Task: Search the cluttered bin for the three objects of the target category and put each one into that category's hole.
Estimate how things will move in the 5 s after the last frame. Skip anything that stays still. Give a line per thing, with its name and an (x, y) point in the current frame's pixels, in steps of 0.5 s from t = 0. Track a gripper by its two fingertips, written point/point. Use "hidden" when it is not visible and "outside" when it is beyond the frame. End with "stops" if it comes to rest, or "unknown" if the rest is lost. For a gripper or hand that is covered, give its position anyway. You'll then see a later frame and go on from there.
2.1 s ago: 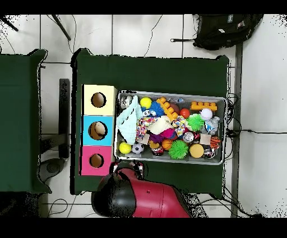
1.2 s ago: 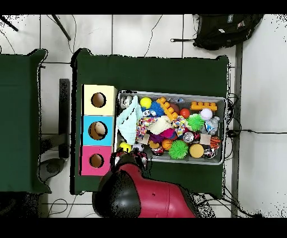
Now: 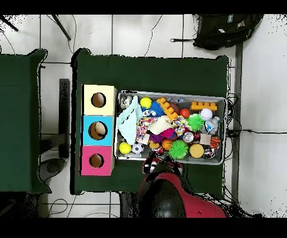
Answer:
gripper: (159, 153)/(170, 155) (159, 152)/(170, 154) (158, 150)/(169, 152) (157, 144)/(168, 145) (154, 142)/(164, 143) (151, 143)/(161, 143) (148, 141)/(158, 142) (145, 142)/(154, 142) (144, 143)/(153, 143) (143, 144)/(153, 144) (143, 139)/(152, 139)

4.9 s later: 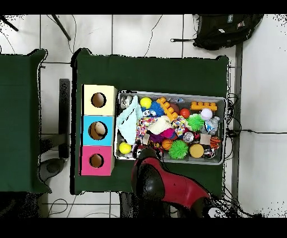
gripper: (143, 141)/(153, 142) (143, 134)/(152, 134) (145, 125)/(154, 126) (143, 119)/(153, 121) (139, 118)/(148, 120) (137, 124)/(146, 125) (144, 130)/(153, 132) (149, 129)/(158, 131) (150, 128)/(159, 130) (151, 129)/(160, 131) (154, 129)/(163, 131)

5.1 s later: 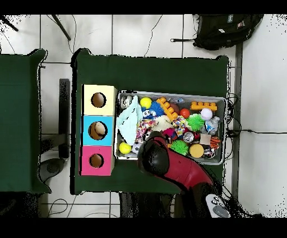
gripper: (154, 128)/(163, 130) (150, 126)/(159, 128) (143, 125)/(152, 126) (141, 124)/(150, 126) (141, 124)/(150, 126) (140, 123)/(149, 124) (136, 122)/(146, 124) (139, 118)/(149, 120) (143, 117)/(153, 119) (148, 119)/(157, 121) (152, 119)/(161, 121)

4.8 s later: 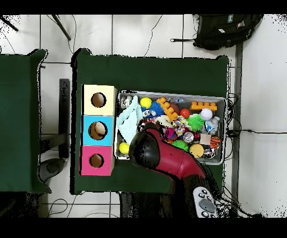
multicolored patterned cloth: (146, 127) (146, 127) (144, 128) (141, 129) (140, 129) (141, 129) (142, 128) (142, 128) (141, 129) (140, 130) (140, 131)
gripper: (150, 119)/(160, 121) (151, 119)/(160, 121) (145, 121)/(153, 122) (139, 121)/(147, 122) (145, 121)/(145, 121) (145, 121)/(145, 121) (141, 119)/(150, 121) (141, 119)/(150, 121) (139, 120)/(148, 121) (138, 121)/(146, 123) (137, 123)/(146, 124)

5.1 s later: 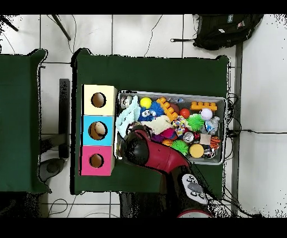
multicolored patterned cloth: (139, 132) (139, 134) (138, 135) (138, 135) (137, 136) (135, 136) (133, 136) (130, 135) (122, 133) (114, 129) (110, 119)
gripper: (137, 123)/(146, 124) (135, 128)/(144, 130) (139, 131)/(140, 131) (139, 131)/(139, 131) (140, 133)/(140, 133) (138, 137)/(138, 137) (136, 134)/(136, 134) (132, 133)/(132, 133) (124, 130)/(124, 130) (116, 128)/(116, 128) (115, 120)/(115, 120)

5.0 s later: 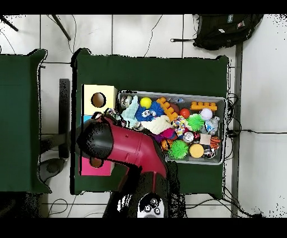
multicolored patterned cloth: (110, 119) (105, 108) (103, 102) (103, 100) (97, 98) stops
gripper: (114, 117)/(114, 117) (111, 105)/(111, 105) (110, 100)/(110, 100) (111, 102)/(111, 102) (103, 98)/(103, 98) (96, 95)/(96, 95) (94, 93)/(94, 93) (95, 93)/(95, 93) (98, 93)/(98, 93) stops

